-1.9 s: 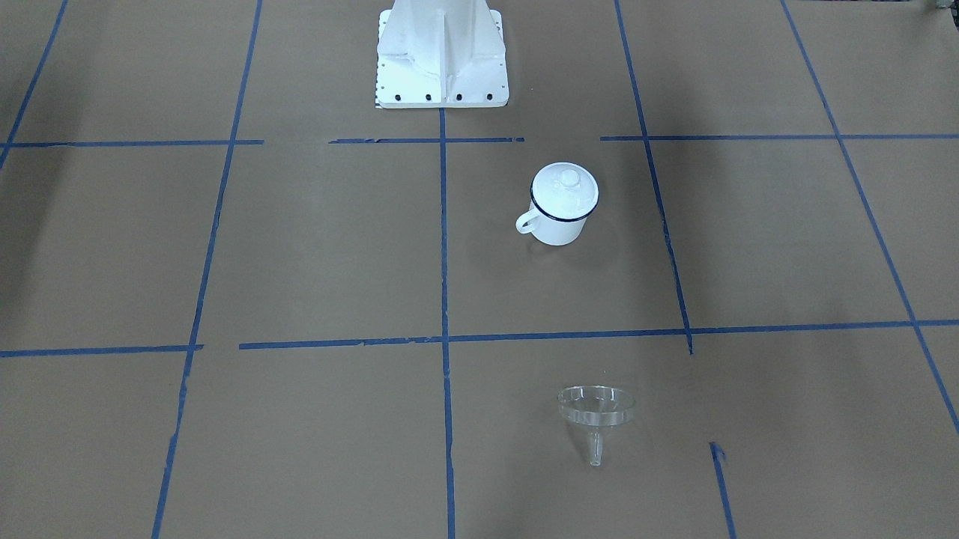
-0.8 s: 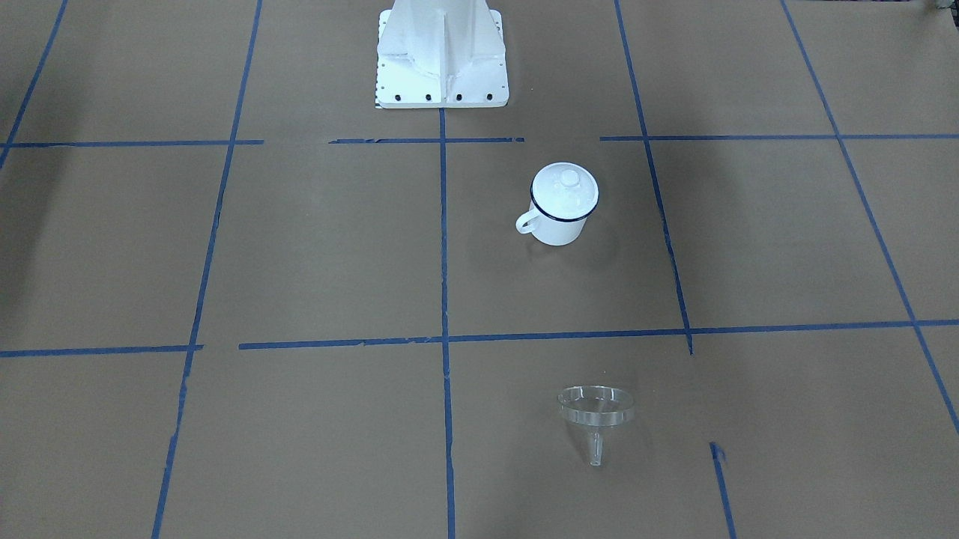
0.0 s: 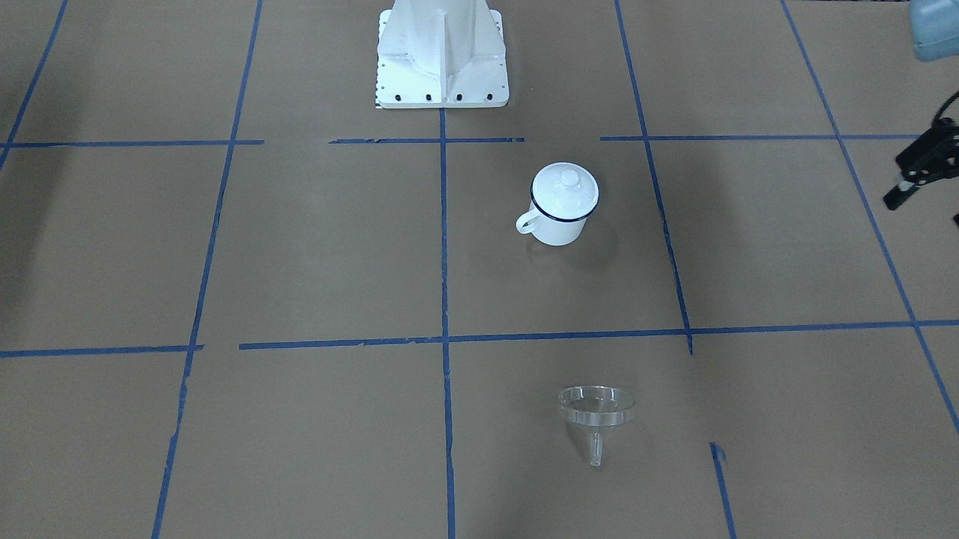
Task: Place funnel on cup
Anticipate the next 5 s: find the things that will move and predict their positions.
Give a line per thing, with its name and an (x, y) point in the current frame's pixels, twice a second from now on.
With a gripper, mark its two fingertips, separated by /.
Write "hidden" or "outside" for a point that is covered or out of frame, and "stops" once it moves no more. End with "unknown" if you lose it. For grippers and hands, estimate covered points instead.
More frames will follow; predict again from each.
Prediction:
white round lid: (565, 189) (565, 189) (565, 189) (565, 189) (565, 189) (565, 189) (578, 189) (606, 189) (635, 190) (647, 193) (640, 200)
robot's left gripper: (956, 225)/(889, 206) (729, 212)/(673, 204) (620, 194)/(565, 197) (599, 185)/(546, 191) (591, 182)/(543, 187) (589, 183)/(552, 188) (584, 185)/(564, 187) (643, 138)/(621, 137) (686, 154)/(664, 152) (664, 195)/(646, 193) (655, 197)/(637, 196)

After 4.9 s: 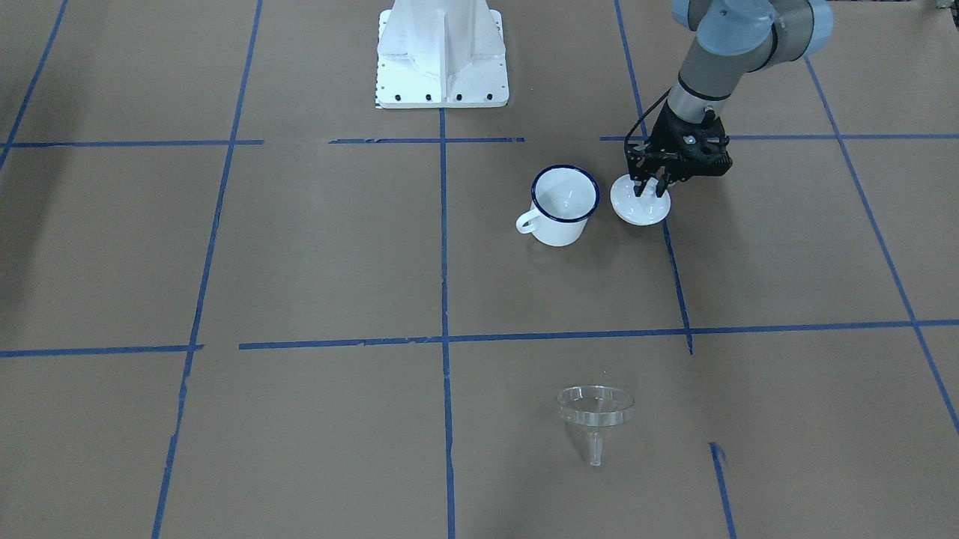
robot's left gripper: (656, 197)/(639, 196) (655, 198)/(637, 198) (654, 199)/(636, 198) (655, 200)/(636, 200) (673, 196)/(624, 194) (678, 204)/(632, 211) (613, 268)/(588, 291) (583, 357)/(577, 389) (591, 386)/(591, 421) (593, 402)/(595, 429) (594, 417)/(595, 426)

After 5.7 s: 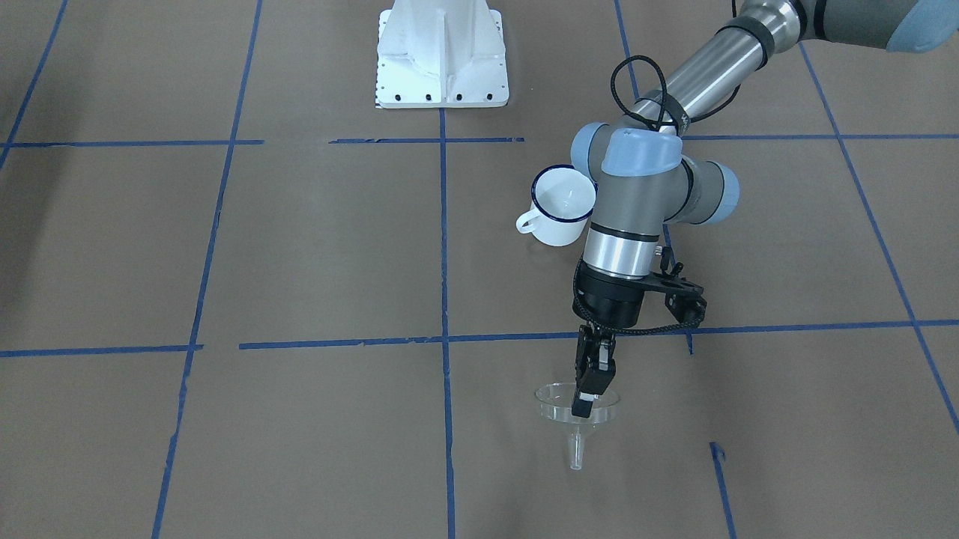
clear funnel: (577, 415) (575, 327) (577, 215) (580, 196) (582, 178) (578, 179) (573, 183) (568, 188) stops
robot's left gripper: (581, 415)/(581, 416) (565, 354)/(564, 355) (564, 205)/(562, 206) (567, 147)/(566, 148) (554, 163)/(552, 164) (545, 193)/(543, 193) (538, 188)/(536, 188) (540, 186)/(536, 187) (552, 182)/(522, 188) (633, 185)/(574, 181) (801, 212)/(739, 194)

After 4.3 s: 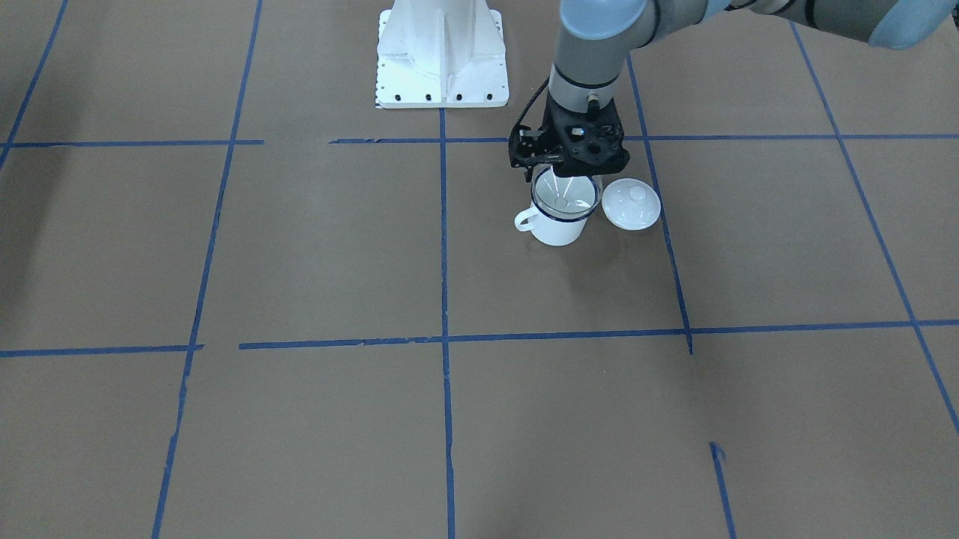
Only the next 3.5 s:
robot's left gripper: (586, 176)/(531, 180) (723, 202)/(663, 188) (940, 214)/(875, 195) outside outside stops

